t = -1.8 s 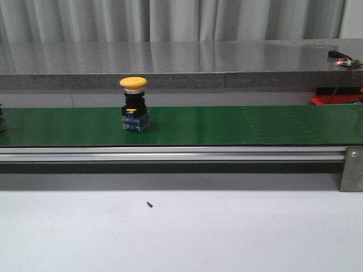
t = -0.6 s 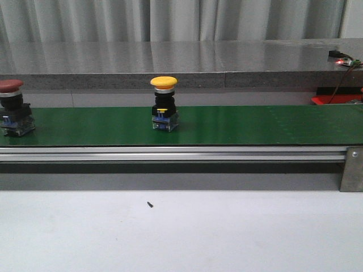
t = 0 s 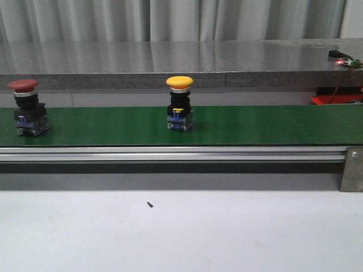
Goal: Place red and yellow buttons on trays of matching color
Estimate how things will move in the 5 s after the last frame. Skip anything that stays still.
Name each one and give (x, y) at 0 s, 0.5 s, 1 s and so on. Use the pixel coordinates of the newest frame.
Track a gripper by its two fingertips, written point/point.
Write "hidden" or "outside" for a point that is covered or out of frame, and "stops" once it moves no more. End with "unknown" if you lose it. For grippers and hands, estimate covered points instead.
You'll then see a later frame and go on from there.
yellow push button: (180, 104) (193, 103) (207, 103) (221, 103) (230, 103) (246, 92) (285, 53) hidden hidden hidden hidden
red push button: (29, 108) (42, 108) (56, 108) (69, 107) (78, 107) (89, 107) (101, 107) (112, 107) (123, 107) (136, 107) (150, 107)
robot's right gripper: outside outside (315, 13)/(333, 18) (232, 52)/(269, 58) (214, 81)/(245, 84) (221, 78)/(241, 80) (291, 33)/(315, 36) outside outside outside outside

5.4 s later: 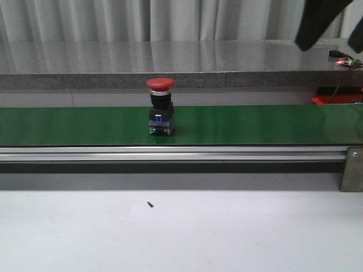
red push button: (161, 107) (174, 107) (191, 106) (216, 98) (301, 59) hidden hidden hidden hidden hidden hidden
robot's right gripper: (307, 39)/(348, 44) (213, 74)/(246, 72) (174, 90)/(204, 85) (181, 89)/(198, 86) (283, 36)/(301, 36) outside outside outside outside outside outside

